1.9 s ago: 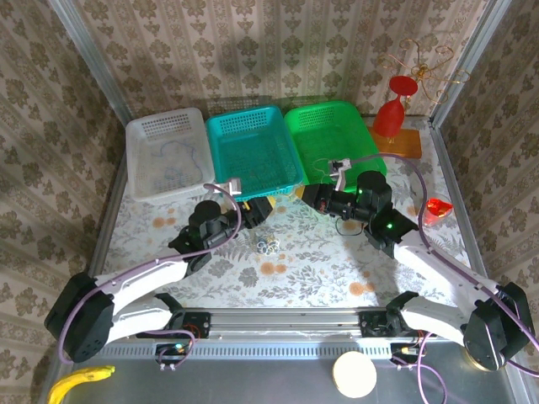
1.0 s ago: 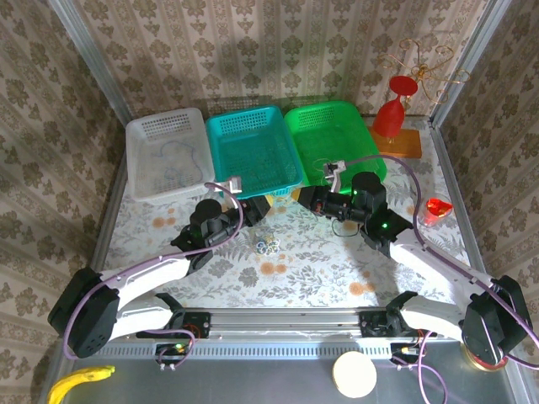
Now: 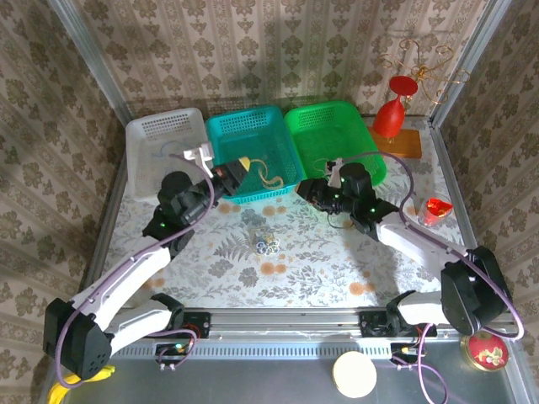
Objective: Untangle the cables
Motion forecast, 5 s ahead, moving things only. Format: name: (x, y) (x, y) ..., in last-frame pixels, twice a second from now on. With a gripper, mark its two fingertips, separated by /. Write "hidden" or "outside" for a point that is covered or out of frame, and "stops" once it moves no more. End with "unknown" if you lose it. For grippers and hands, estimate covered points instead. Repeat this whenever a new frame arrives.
yellow cable: (266, 176) (244, 149) (251, 154) (255, 169) (257, 175) stops
robot's left gripper: (248, 160)/(248, 160) (224, 135)/(224, 135) (238, 141)/(239, 141) (244, 148)/(256, 149) (232, 148)/(257, 151) (240, 204)/(265, 210) (252, 232)/(276, 241) (260, 238)/(273, 241) (265, 236)/(266, 236) (267, 228)/(267, 228) (268, 228)/(268, 228)
robot's right gripper: (296, 189)/(300, 192) (283, 174)/(292, 179) (288, 187)/(298, 191) (290, 200)/(300, 203) (285, 228)/(296, 228) (291, 225)/(303, 224) (293, 239)/(304, 238) (289, 241)/(299, 241) (289, 243)/(298, 243) (285, 242)/(294, 242) (283, 234)/(291, 234)

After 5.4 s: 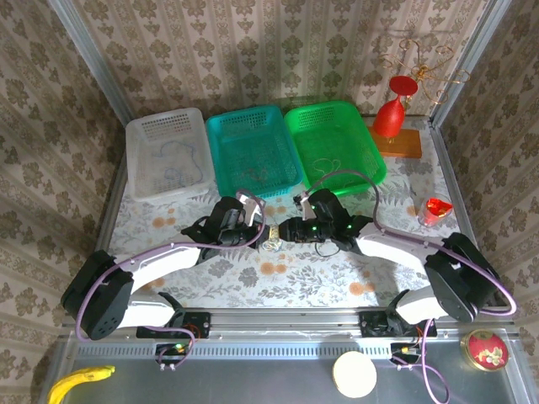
yellow cable: (271, 237) (280, 245) stops
white cable: (271, 243) (275, 247) (278, 247) stops
blue cable: (268, 242) (273, 245) (275, 246) stops
robot's left gripper: (270, 229)/(271, 230) (265, 222)/(270, 224) (259, 225)/(267, 226) (267, 237)/(275, 238) (272, 237)/(272, 237) (268, 232)/(274, 233) (267, 235)/(275, 236) (268, 236)/(276, 237) (266, 238)/(276, 240) (269, 239)/(273, 240) (271, 237)/(273, 238)
robot's right gripper: (278, 232)/(285, 233) (289, 243)/(290, 243) stops

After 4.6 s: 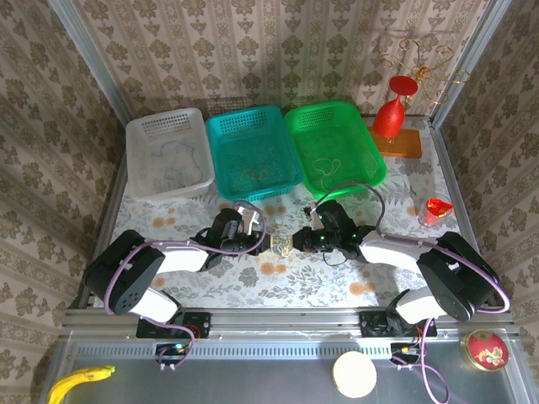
robot's left gripper: (270, 239)/(273, 239) (269, 237)/(275, 238) (272, 239)/(275, 240) (272, 228)/(272, 228) (263, 217)/(266, 217) (241, 197)/(262, 199) (227, 167)/(250, 166) (242, 184)/(265, 186) (248, 222)/(272, 223) (233, 216)/(256, 212) (226, 215)/(249, 209)
robot's right gripper: (292, 242)/(292, 242) (292, 242)/(292, 242) (292, 242)/(292, 242) (296, 244)/(296, 244) (298, 247)/(298, 247) (297, 229)/(309, 231) (312, 205)/(325, 208) (308, 214)/(320, 217) (298, 233)/(308, 234) (286, 224)/(297, 224) (284, 225)/(294, 223)

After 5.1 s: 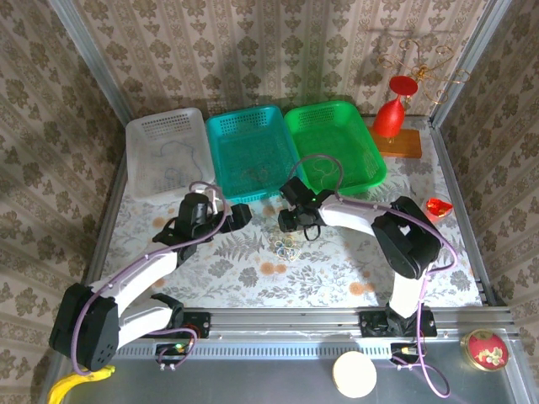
yellow cable: (286, 242) (287, 241) (287, 237) (288, 234) (288, 231) (277, 196) (279, 168) (295, 164) (306, 165) stops
white cable: (287, 251) (287, 251) (288, 249) (288, 247) (289, 246) (283, 235) (279, 235) (282, 239) (286, 242) stops
blue cable: (284, 250) (284, 250) (286, 247) (289, 243) (291, 240) hidden hidden hidden (288, 242) stops
robot's left gripper: (226, 216)/(248, 210) (225, 214)/(247, 208) (227, 214)/(249, 209) (245, 213)/(266, 215) (270, 211)/(288, 218) (279, 217)/(290, 221) (276, 228)/(284, 231) (270, 218)/(284, 223) (245, 181)/(264, 183) (246, 152)/(264, 151) (265, 179)/(283, 180)
robot's right gripper: (284, 224)/(294, 222) (286, 225)/(292, 224) (290, 221)/(290, 221) (288, 202)/(288, 202) (286, 195)/(286, 195) (284, 172)/(284, 172) (292, 138)/(292, 138) (310, 131)/(311, 131) (322, 132)/(323, 132) (320, 132)/(321, 132) (319, 136)/(320, 136)

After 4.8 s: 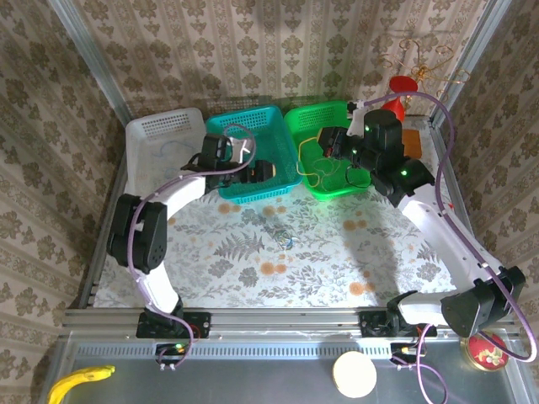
yellow cable: (306, 163) (306, 165) (306, 165) (278, 165) (250, 167) (250, 174) stops
teal plastic basket: (253, 152) (253, 155) (257, 162) stops
robot's left gripper: (256, 173)/(274, 171) (272, 187)/(290, 189) (275, 193)/(293, 195) (243, 166)/(261, 162) (231, 165)/(249, 160) (226, 175)/(246, 170) (244, 209)/(267, 208) (261, 231)/(285, 235) (273, 229)/(296, 237) (267, 232)/(285, 236) (268, 230)/(285, 234)
robot's right gripper: (320, 133)/(321, 133) (320, 136)/(321, 136) (321, 134)/(322, 135) (291, 131)/(292, 131) (251, 130)/(261, 131) (261, 140)/(272, 140) (290, 181)/(302, 181) (315, 228)/(326, 229) (317, 231)/(325, 232) (301, 240)/(309, 240) (294, 240)/(304, 239)

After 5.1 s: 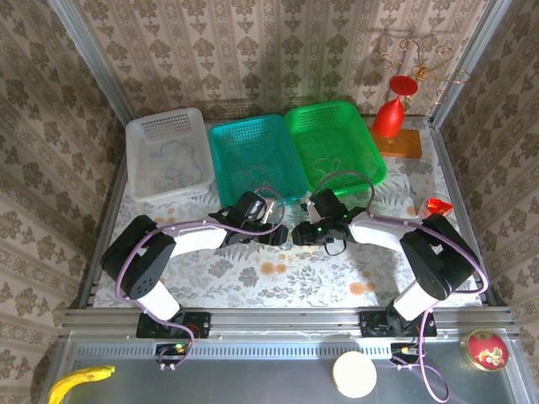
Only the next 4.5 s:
white cable: (286, 242) (288, 241) (291, 231) (293, 233) (290, 224) (282, 214) (280, 214) (283, 221) (283, 219) (282, 201)
blue cable: (288, 242) (289, 241) (293, 234) (295, 235) (294, 227) (283, 227) (280, 229) (283, 234) (283, 231) hidden
robot's left gripper: (268, 230)/(285, 235) (267, 229)/(286, 233) (262, 222)/(283, 229) (269, 220)/(290, 228) (273, 230)/(289, 237) (271, 235)/(286, 241) (260, 233)/(278, 242) (266, 223)/(283, 233) (277, 218)/(290, 226) (281, 227)/(286, 230)
robot's right gripper: (294, 240)/(303, 239) (299, 237)/(299, 237) (297, 223)/(297, 223) (293, 225)/(294, 225) (291, 212)/(292, 212) (289, 197)/(289, 197) (290, 201)/(290, 201) (291, 209)/(291, 209) (288, 212)/(289, 212) (289, 186)/(290, 186)

